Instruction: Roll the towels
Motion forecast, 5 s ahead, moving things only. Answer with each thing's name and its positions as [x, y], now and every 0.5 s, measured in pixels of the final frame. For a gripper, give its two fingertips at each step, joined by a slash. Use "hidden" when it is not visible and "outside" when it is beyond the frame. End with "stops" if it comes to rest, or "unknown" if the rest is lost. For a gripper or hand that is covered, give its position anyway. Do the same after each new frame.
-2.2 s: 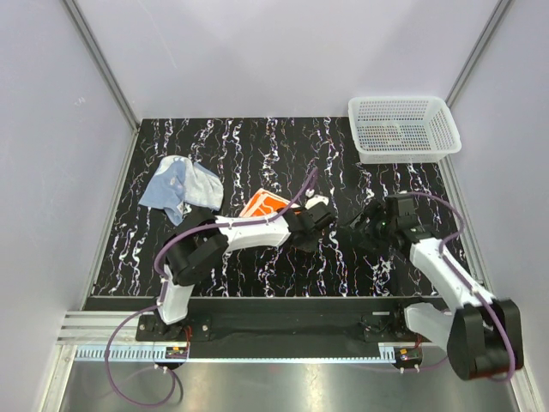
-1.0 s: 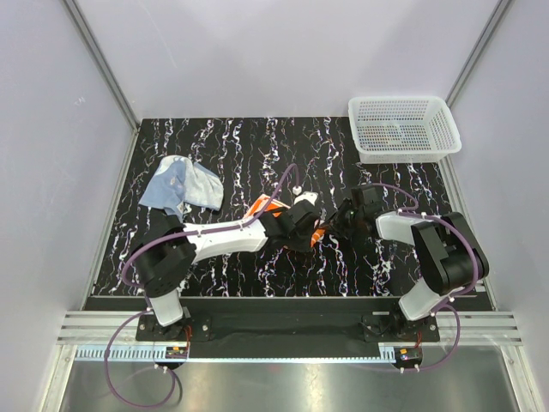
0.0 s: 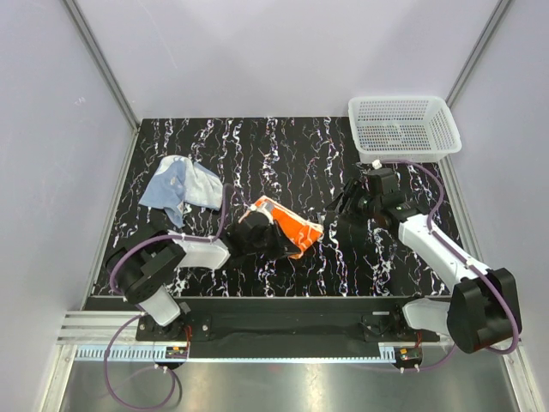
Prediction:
orange and white towel: [283, 227] [281, 226] [283, 229] [282, 231] [281, 234] [281, 236] [282, 238] [284, 238] [282, 238] [278, 238] [277, 238]
robot's left gripper: [300, 250]/[300, 250] [303, 241]/[303, 241] [304, 248]/[304, 248] [306, 251]/[306, 251] [302, 250]/[321, 254] [302, 251]/[320, 258] [306, 257]/[307, 258] [307, 258]/[307, 258] [300, 258]/[300, 258] stops
robot's right gripper: [327, 209]/[340, 217] [313, 225]/[330, 233] [306, 230]/[322, 238] [310, 229]/[316, 232] [314, 234]/[314, 234] [316, 236]/[316, 236] [317, 238]/[317, 238] [316, 216]/[330, 221] [315, 231]/[315, 231] [300, 235]/[300, 235] [295, 245]/[295, 245]

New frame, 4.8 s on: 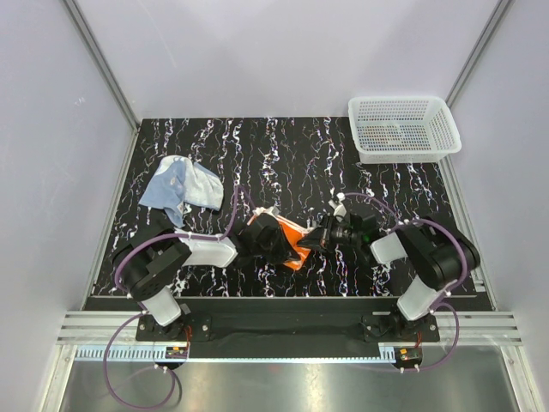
orange and white towel: [277, 238] [277, 238] [277, 238] [277, 238] [277, 238] [277, 240] [280, 240] [288, 243] stops
robot's left gripper: [299, 257]/[299, 257] [297, 256]/[297, 256] [296, 256]/[296, 256] [296, 255]/[296, 255] [297, 256]/[297, 256] [298, 256]/[298, 256] [296, 259]/[302, 258] [295, 256]/[310, 261] [305, 259]/[321, 269] [307, 264]/[313, 269] [306, 269]/[307, 270]
robot's right gripper: [298, 243]/[298, 243] [293, 239]/[293, 239] [302, 223]/[302, 223] [317, 202]/[327, 207] [311, 244]/[325, 253] [298, 240]/[304, 244] [300, 243]/[301, 244] [314, 249]/[316, 249] [316, 250]/[318, 251] [316, 250]/[318, 250] [309, 246]/[320, 249]

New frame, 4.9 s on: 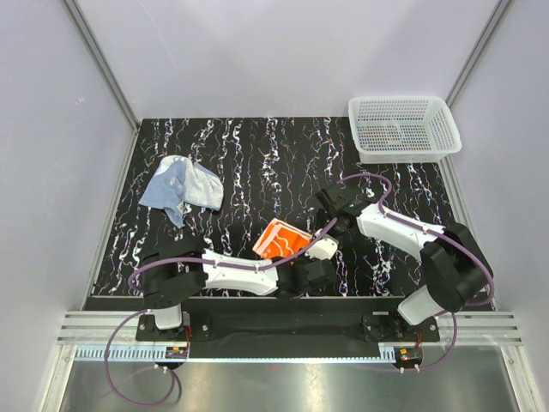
robot's left gripper: [307, 269]/[307, 269] [301, 273]/[301, 273] [295, 265]/[296, 265] [291, 264]/[291, 264] [292, 264]/[292, 263] [282, 260]/[291, 258] [282, 252]/[299, 258] [292, 260]/[309, 270] [297, 265]/[301, 268] [293, 266]/[296, 268] [290, 265]/[294, 266]
robot's right gripper: [311, 247]/[320, 250] [305, 223]/[326, 230] [308, 221]/[325, 229] [302, 242]/[315, 252] [296, 249]/[301, 253] [297, 248]/[300, 249] [304, 249]/[307, 250] [304, 249]/[307, 250] [302, 248]/[306, 250] [292, 238]/[309, 244] [305, 206]/[323, 215]

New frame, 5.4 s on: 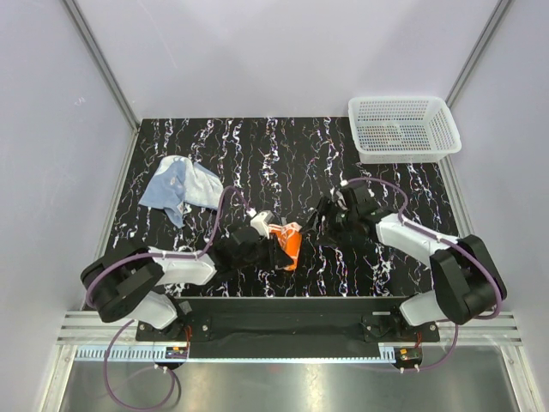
robot's left gripper: [290, 260]/[293, 261] [291, 263]/[293, 262] [287, 262]/[289, 261] [285, 261]/[287, 260] [285, 262]/[287, 261] [285, 257]/[294, 257] [293, 254]/[307, 261] [292, 261]/[306, 269] [298, 265]/[299, 266] [297, 266]/[298, 267] [289, 259]/[290, 259]
robot's right gripper: [300, 232]/[315, 242] [287, 247]/[298, 255] [286, 246]/[300, 256] [286, 247]/[295, 255] [287, 251]/[288, 252] [295, 249]/[297, 250] [299, 253]/[302, 255] [300, 254]/[302, 255] [300, 255]/[303, 256] [303, 239]/[322, 247] [314, 232]/[332, 241]

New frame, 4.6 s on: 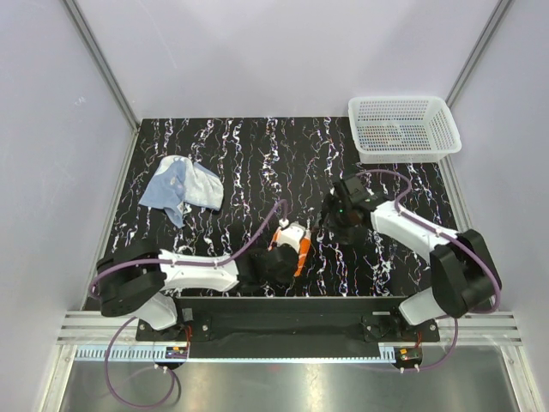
orange and white towel: [290, 251] [286, 245] [282, 244] [281, 244] [280, 244] [286, 244] [292, 245] stops
robot's left gripper: [294, 266]/[295, 266] [288, 259]/[289, 259] [282, 257]/[283, 256] [283, 255]/[283, 255] [283, 256]/[283, 256] [277, 253]/[284, 252] [280, 249]/[291, 253] [287, 256]/[302, 264] [286, 257]/[298, 264] [292, 260]/[295, 261] [292, 259]/[294, 260]
robot's right gripper: [313, 230]/[332, 240] [312, 240]/[329, 250] [300, 243]/[311, 251] [289, 244]/[298, 251] [287, 246]/[289, 248] [294, 246]/[296, 248] [299, 250]/[302, 251] [299, 251]/[302, 252] [300, 252]/[302, 253] [300, 252]/[303, 253] [297, 240]/[316, 247]

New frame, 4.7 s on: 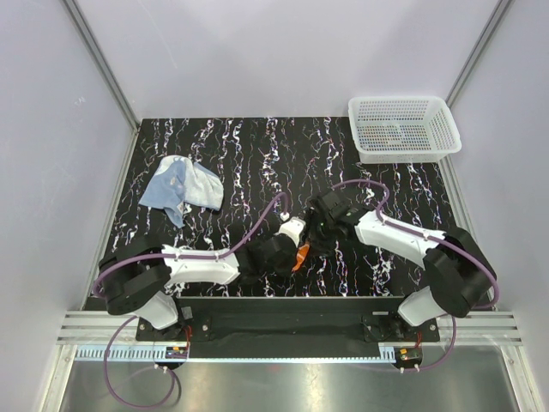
orange and white towel: [296, 248] [290, 244] [283, 240] [280, 239] [278, 238] [277, 238] [274, 238] [281, 212] [342, 144] [383, 107] [383, 119]
robot's left gripper: [292, 259]/[295, 261] [289, 258]/[292, 260] [279, 253]/[281, 253] [275, 252]/[276, 252] [273, 251]/[275, 250] [273, 251]/[275, 251] [272, 252]/[273, 251] [263, 244]/[272, 244] [234, 236]/[248, 236] [211, 231]/[228, 231] [212, 231]/[228, 232]
robot's right gripper: [295, 247]/[311, 253] [303, 232]/[322, 241] [296, 234]/[312, 242] [285, 237]/[299, 245] [279, 239]/[290, 245] [274, 239]/[285, 244] [272, 242]/[276, 244] [272, 227]/[275, 228] [333, 140]/[337, 142] [379, 103]/[382, 107] [386, 119]/[388, 123]

